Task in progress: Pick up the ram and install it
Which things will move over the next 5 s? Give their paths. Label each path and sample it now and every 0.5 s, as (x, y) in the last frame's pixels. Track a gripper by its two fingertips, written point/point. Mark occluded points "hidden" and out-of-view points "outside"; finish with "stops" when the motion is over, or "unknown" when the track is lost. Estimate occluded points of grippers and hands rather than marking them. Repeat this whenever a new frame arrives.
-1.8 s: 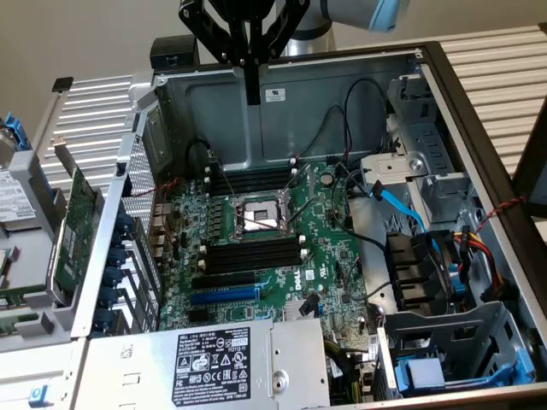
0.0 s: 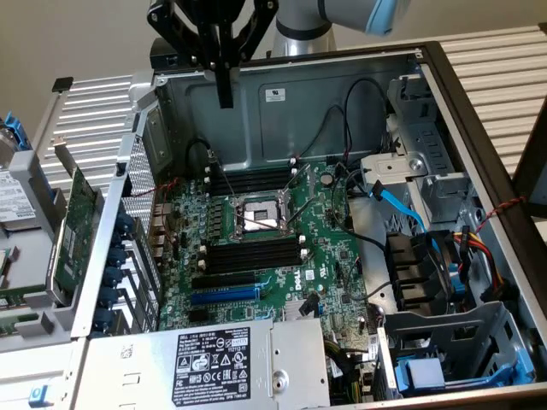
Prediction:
black robot gripper: (224, 108)/(230, 107) (203, 110)/(210, 109) (184, 111)/(190, 110) (163, 112)/(170, 111) (143, 113)/(150, 112) (122, 114)/(129, 114) (101, 117)/(108, 116) (81, 120)/(88, 119) (60, 124)/(67, 122) (39, 127)/(46, 126) (20, 132)/(26, 130)

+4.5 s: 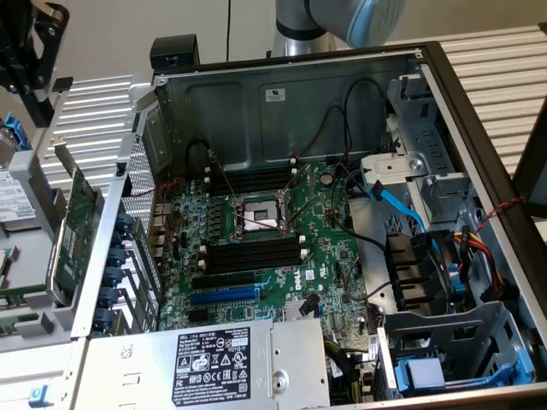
black robot gripper: (39, 127)/(46, 126) (20, 132)/(26, 130) outside outside outside outside outside outside outside outside outside

